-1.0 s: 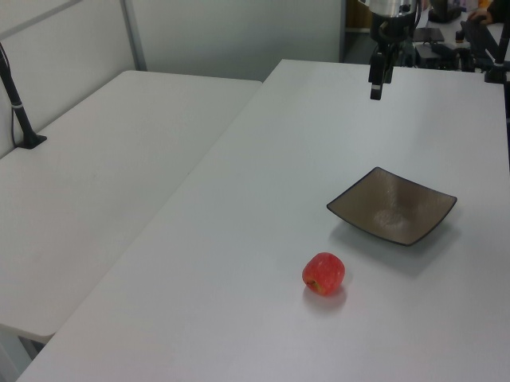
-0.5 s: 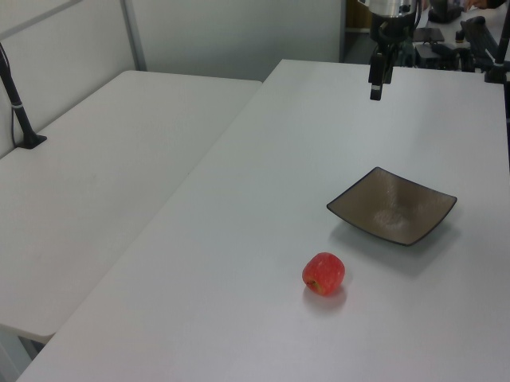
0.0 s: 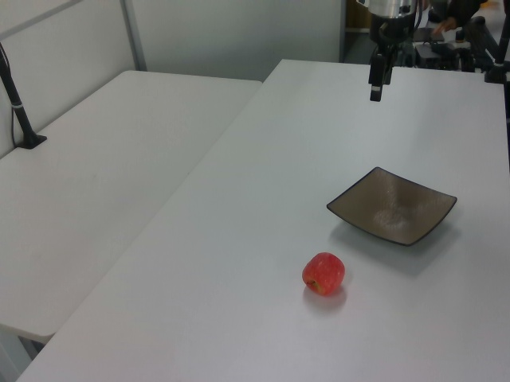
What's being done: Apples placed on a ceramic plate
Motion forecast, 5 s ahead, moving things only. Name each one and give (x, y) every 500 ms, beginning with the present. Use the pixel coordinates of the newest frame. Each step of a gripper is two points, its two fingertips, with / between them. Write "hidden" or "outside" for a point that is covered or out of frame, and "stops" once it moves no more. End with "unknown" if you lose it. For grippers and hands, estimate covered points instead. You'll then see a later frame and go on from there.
red apple: (324, 274) (324, 274) (324, 274) (324, 274) (324, 274) (324, 274) (324, 274) (324, 274) (321, 273) (315, 261) (306, 239)
gripper: (385, 84)/(376, 100) (362, 105)/(362, 123) (340, 125)/(358, 145) (328, 158)/(357, 180) (313, 182)/(348, 203) (312, 209)/(349, 230) (309, 237)/(348, 259) (307, 251)/(345, 273) (309, 256)/(342, 275) (311, 258)/(337, 273) (298, 227)/(324, 244)

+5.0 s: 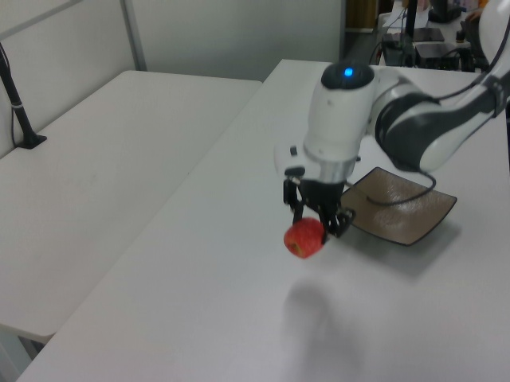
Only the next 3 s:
red apple: (305, 238) (320, 200) (364, 188) (380, 193) (393, 204) (390, 206) (390, 207)
gripper: (298, 224)/(323, 241) (312, 185)/(336, 203) (358, 173)/(382, 188) (375, 185)/(400, 197) (369, 181)/(405, 198) (365, 157)/(384, 183) (366, 111)/(357, 130)

